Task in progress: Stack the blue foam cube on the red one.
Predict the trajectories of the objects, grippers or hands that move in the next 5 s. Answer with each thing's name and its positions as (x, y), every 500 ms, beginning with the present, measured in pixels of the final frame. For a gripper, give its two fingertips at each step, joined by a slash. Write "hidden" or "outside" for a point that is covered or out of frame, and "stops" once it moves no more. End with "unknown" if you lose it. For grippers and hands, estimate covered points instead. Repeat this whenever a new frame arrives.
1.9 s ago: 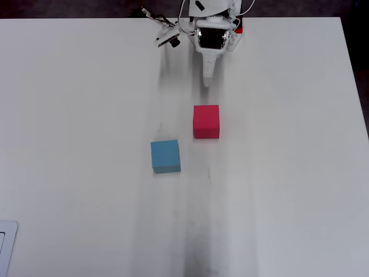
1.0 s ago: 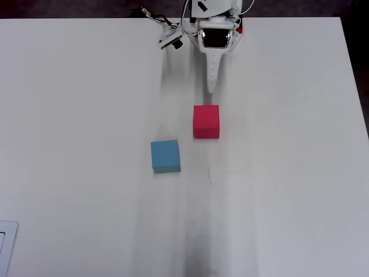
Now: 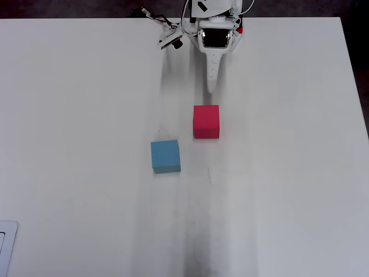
blue foam cube: (165, 156) (165, 156) (165, 156) (165, 156) (165, 156) (166, 157) (166, 157) (167, 155) (168, 141) (195, 112) (204, 103)
gripper: (213, 82)/(211, 85) (209, 88)/(207, 91) (199, 89)/(192, 96) (178, 110)/(168, 124) (165, 127)/(156, 145) (168, 137)/(161, 154) (166, 147)/(161, 160) (166, 145)/(163, 153) (168, 131)/(164, 138) (194, 97)/(192, 104) (203, 87)/(202, 94)

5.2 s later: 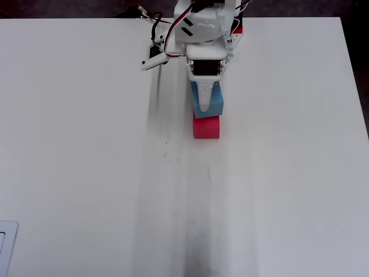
blue foam cube: (207, 99) (206, 104) (205, 108) (203, 110) stops
gripper: (204, 88)/(202, 95) (203, 97)/(201, 103) (203, 98)/(200, 104) (202, 98)/(198, 111) (205, 91)/(200, 107) (233, 70)/(234, 74) (229, 78)/(230, 80) (224, 86)/(224, 87) (224, 84)/(224, 85) (224, 85)/(225, 88) (224, 85)/(225, 88)

